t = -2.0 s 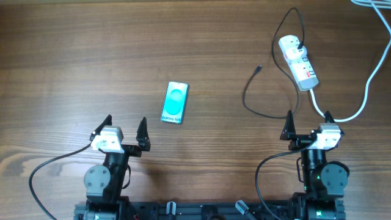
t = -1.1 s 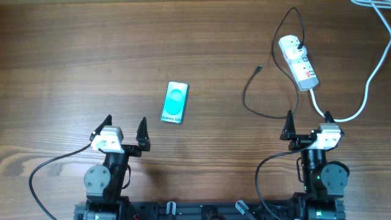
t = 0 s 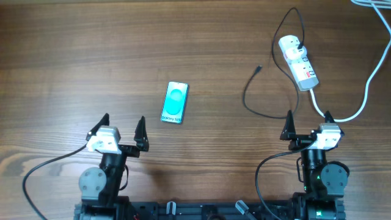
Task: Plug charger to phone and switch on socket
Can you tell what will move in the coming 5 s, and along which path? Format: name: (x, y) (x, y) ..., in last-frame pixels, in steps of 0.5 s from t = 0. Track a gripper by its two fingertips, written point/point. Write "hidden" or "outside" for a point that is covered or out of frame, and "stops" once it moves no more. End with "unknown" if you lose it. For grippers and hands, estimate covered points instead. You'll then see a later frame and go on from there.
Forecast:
robot's left gripper: (109, 114)/(142, 117) (101, 99)/(137, 102) (118, 68)/(154, 72) (144, 79)/(175, 86) (154, 92)/(181, 98) (160, 94)/(186, 101) (162, 98)/(187, 106) (163, 98)/(187, 105) (168, 101)/(186, 105) (166, 103)/(185, 102) (164, 104)/(190, 100)

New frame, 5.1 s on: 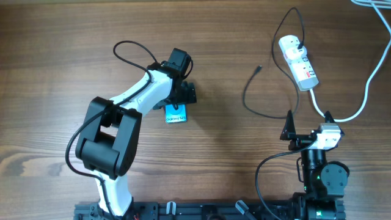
blue-screen Galaxy phone: (175, 103) (175, 103) (175, 103) (176, 103) (176, 103) (176, 103) (177, 103) (177, 101) (178, 96) (182, 91) (181, 90)
robot's left gripper: (163, 104)/(190, 100) (162, 101)/(188, 100) (167, 102)/(186, 100) (166, 105)/(189, 103) (170, 105)/(185, 104) (169, 105)/(186, 103) (170, 105)/(186, 103) (170, 105)/(186, 103) (169, 97)/(186, 95) (176, 92)/(193, 87) (174, 97)/(191, 89)

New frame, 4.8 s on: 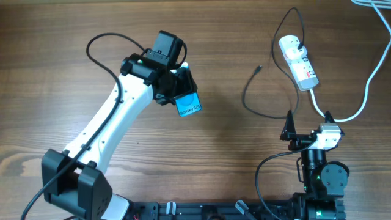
blue-screen Galaxy phone: (184, 91) (176, 88) (176, 85) (177, 86) (179, 90) (179, 92) (174, 91) (170, 85) (171, 81) (177, 80) (184, 79)
robot's left gripper: (176, 95)/(193, 88) (170, 94)/(183, 82) (166, 90)/(176, 76) (173, 91)/(182, 76) (175, 99)/(183, 82) (175, 100)/(183, 84) (171, 100)/(180, 84) (159, 91)/(170, 77) (171, 89)/(184, 76) (175, 88)/(188, 76) (176, 87)/(188, 73)
robot's right gripper: (290, 111)/(325, 112) (290, 111)/(325, 112) (290, 111)/(325, 112) (290, 111)/(325, 112) (290, 111)/(325, 112) (290, 111)/(325, 112) (290, 110)/(323, 112) (296, 107)/(304, 115) (265, 119)/(280, 114) (236, 123)/(251, 115) (218, 108)/(231, 97)

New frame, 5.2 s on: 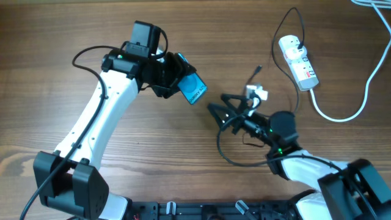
blue-screen Galaxy phone: (186, 79) (196, 80) (203, 81) (207, 83) (207, 86) (204, 90) (201, 91) (202, 93) (203, 95) (202, 90) (200, 85)
robot's left gripper: (182, 87)/(194, 73) (191, 87)/(204, 74) (200, 91)/(213, 77) (202, 93)/(215, 80) (204, 93)/(215, 82) (172, 83)/(192, 60) (148, 89)/(170, 68) (157, 92)/(176, 71) (182, 94)/(201, 77) (192, 91)/(203, 82) (190, 84)/(196, 78)
robot's right gripper: (209, 104)/(221, 95) (197, 94)/(209, 87) (200, 90)/(210, 85) (204, 87)/(209, 85) (206, 87)/(207, 86) (207, 89)/(207, 90) (207, 91)/(207, 92) (204, 94)/(204, 94) (204, 93)/(204, 94) (203, 87)/(202, 87) (203, 86)/(202, 86)

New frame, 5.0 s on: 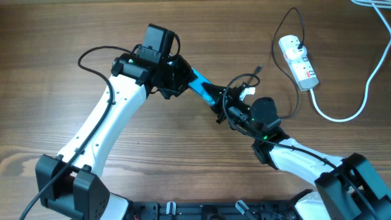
blue-screen Galaxy phone: (200, 85) (200, 83) (198, 81) (196, 78) (186, 78) (186, 80) (187, 84) (187, 87) stops
robot's left gripper: (190, 84)/(196, 78) (194, 79)/(200, 72) (199, 73)/(199, 72) (194, 76)/(194, 75) (182, 73)/(182, 72) (186, 75)/(187, 74) (187, 82)/(187, 81) stops
robot's right gripper: (203, 86)/(202, 86) (202, 80)/(202, 81) (204, 76)/(203, 77) (200, 80)/(199, 83) (203, 85)/(200, 100) (205, 84)/(217, 101) (217, 84)/(239, 92) (245, 60)/(268, 72) (246, 66)/(265, 73) (247, 67)/(261, 72) (247, 71)/(249, 72)

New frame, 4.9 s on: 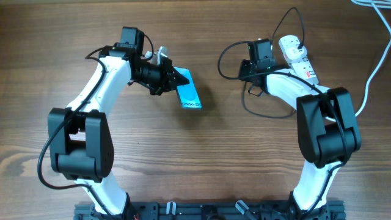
blue-screen Galaxy phone: (187, 87) (174, 83) (174, 83) (174, 83) (174, 83) (174, 83) (176, 72) (179, 57) (181, 49) (180, 44) (188, 42)
black charger cable: (276, 68) (275, 68) (275, 68) (275, 68) (274, 68) (273, 68) (267, 73) (260, 79) (259, 80) (263, 84) (260, 84)
robot's left gripper: (187, 83)/(188, 83) (174, 78)/(175, 78) (174, 79)/(174, 78) (174, 79)/(174, 78) (174, 79)/(174, 78) (174, 79)/(174, 78) (175, 68)/(176, 67) (181, 51)/(181, 50) (185, 40)/(185, 40) (180, 36)/(180, 36) (192, 34)/(192, 34)
robot's right gripper: (248, 70)/(250, 71) (241, 79)/(246, 79) (238, 76)/(246, 76) (241, 72)/(249, 73) (235, 75)/(244, 76) (239, 76)/(239, 76) (224, 99)/(225, 99) (215, 111)/(215, 110) (211, 102)/(211, 102) (231, 117)/(231, 117) (229, 121)/(229, 121)

